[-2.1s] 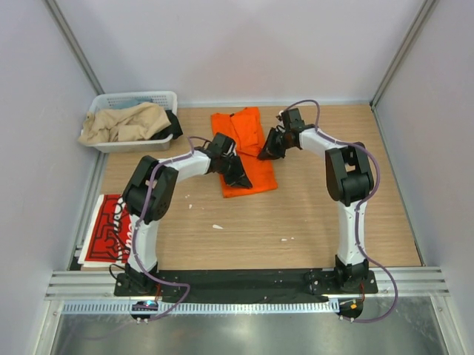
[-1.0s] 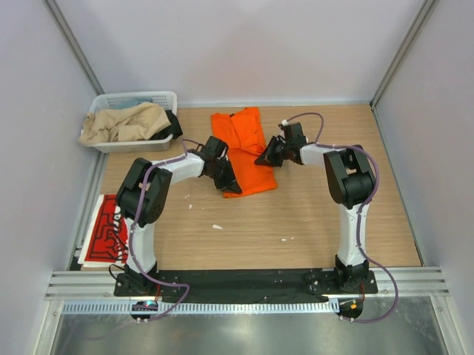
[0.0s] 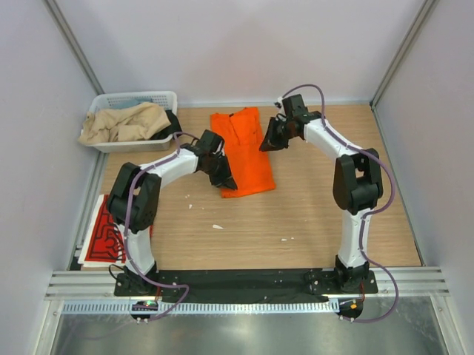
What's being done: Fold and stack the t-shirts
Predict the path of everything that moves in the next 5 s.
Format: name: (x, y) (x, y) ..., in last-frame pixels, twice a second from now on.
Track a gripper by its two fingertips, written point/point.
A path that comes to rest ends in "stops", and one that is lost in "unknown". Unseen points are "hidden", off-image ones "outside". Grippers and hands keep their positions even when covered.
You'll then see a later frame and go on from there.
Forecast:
robot's left gripper: (235, 188)/(236, 188) (227, 198)/(227, 198) (228, 199)/(228, 199) (226, 205)/(226, 205) (227, 207)/(237, 201) (239, 207)/(248, 195) (241, 209)/(248, 197) (244, 208)/(249, 197) (245, 205)/(249, 198) (242, 205)/(246, 196) (240, 205)/(244, 197)
robot's right gripper: (259, 151)/(261, 151) (245, 190)/(245, 190) (256, 192)/(256, 192) (277, 192)/(277, 192) (282, 181)/(290, 187) (287, 184)/(296, 191) (286, 182)/(291, 186) (288, 185)/(288, 185) (288, 188)/(288, 188) (287, 191)/(287, 191) (286, 192)/(286, 192)

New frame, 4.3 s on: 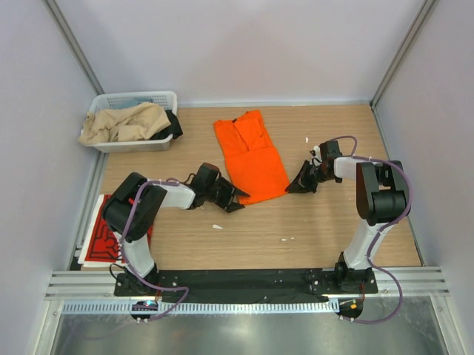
orange t-shirt: (250, 158) (250, 159) (250, 159) (250, 160) (250, 160) (250, 160) (249, 165) (247, 185) (245, 202) (243, 201) (243, 197)
robot's left gripper: (243, 205)/(247, 196) (240, 205)/(244, 197) (239, 203)/(240, 202) (232, 206)/(237, 198) (228, 207)/(232, 200) (233, 205)/(235, 201) (235, 203)/(235, 203) (223, 230)/(223, 230) (218, 253)/(218, 253) (215, 223)/(215, 223) (216, 187)/(216, 187)
robot's right gripper: (287, 191)/(287, 191) (286, 192)/(286, 192) (284, 193)/(286, 194) (285, 193)/(289, 196) (280, 193)/(286, 196) (279, 191)/(284, 195) (279, 194)/(279, 194) (277, 228)/(277, 228) (276, 250)/(276, 250) (268, 224)/(268, 224) (267, 190)/(267, 190)

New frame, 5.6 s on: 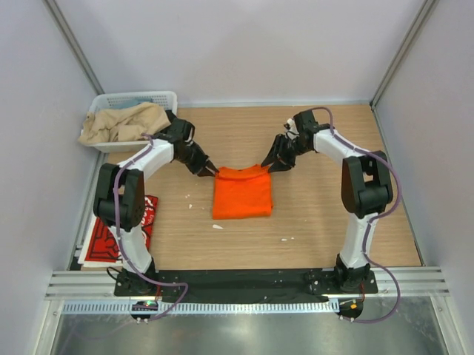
robot's left gripper: (215, 174)/(217, 171) (224, 166)/(227, 163) (242, 172)/(243, 171) (235, 168)/(236, 167) (227, 168)/(228, 167) (216, 152)/(221, 149) (254, 169)/(255, 168) (254, 172)/(254, 172) (254, 172)/(254, 172) (254, 173)/(254, 172) (243, 160)/(246, 157)
robot's right gripper: (263, 166)/(269, 170) (266, 167)/(270, 169) (256, 175)/(256, 175) (260, 165)/(260, 165) (262, 161)/(263, 162) (269, 155)/(273, 158) (260, 191)/(260, 191) (261, 207)/(261, 207) (249, 194)/(249, 194) (259, 211)/(259, 211) (258, 174)/(258, 174)

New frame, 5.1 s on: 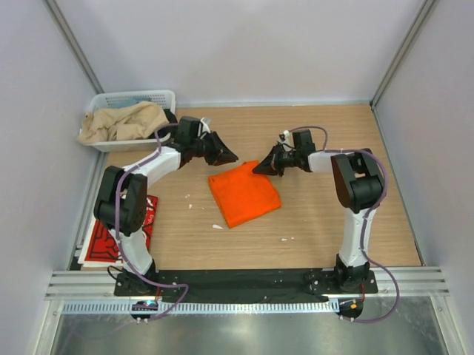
orange t-shirt: (244, 194) (244, 194) (245, 198) (246, 204) (246, 204) (246, 204) (246, 204) (246, 204) (248, 202) stops
robot's left gripper: (237, 160)/(238, 159) (221, 177)/(222, 176) (217, 185)/(217, 184) (213, 204)/(216, 201) (194, 189)/(200, 184) (175, 215)/(180, 208) (165, 224)/(170, 216) (164, 227)/(170, 216) (172, 228)/(181, 209) (192, 217)/(201, 198) (207, 221)/(217, 201)
robot's right gripper: (253, 172)/(253, 172) (246, 158)/(246, 158) (258, 139)/(258, 141) (251, 171)/(264, 173) (242, 218)/(257, 206) (230, 234)/(238, 223) (227, 232)/(232, 224) (230, 227)/(233, 222) (235, 220)/(235, 220) (236, 217)/(236, 217) (235, 214)/(235, 214)

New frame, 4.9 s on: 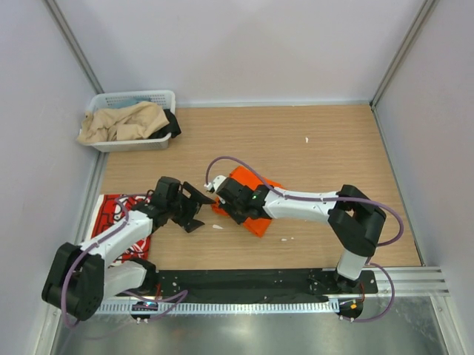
orange t-shirt: (250, 200) (250, 200) (250, 200) (250, 200) (231, 198) (194, 193) (166, 199) (142, 195) (133, 206) (132, 219) (129, 225)
robot's left gripper: (204, 221)/(214, 202) (212, 220)/(222, 201) (217, 216)/(224, 201) (221, 209)/(223, 202) (213, 196)/(213, 196) (173, 179)/(174, 179) (144, 182)/(144, 182) (123, 180)/(124, 180) (116, 190)/(116, 190) (110, 209)/(110, 209) (98, 218)/(107, 209)
robot's right gripper: (236, 215)/(236, 215) (235, 213)/(235, 213) (235, 212)/(235, 212) (234, 212)/(234, 212) (251, 205)/(263, 199) (267, 215)/(279, 209) (268, 216)/(280, 210) (267, 218)/(279, 211) (266, 219)/(277, 213) stops

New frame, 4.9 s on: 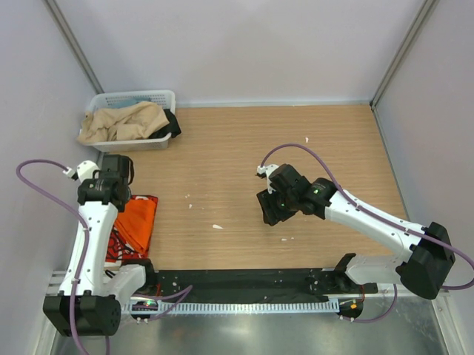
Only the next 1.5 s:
orange t-shirt: (132, 223) (121, 231) stops
robot's left gripper: (106, 212)/(106, 211) (88, 225)/(105, 199) (161, 206)/(183, 188) (217, 235)/(228, 223)
robot's right gripper: (265, 221)/(276, 214) (265, 220)/(276, 214) (264, 223)/(277, 219) (281, 224)/(295, 234)

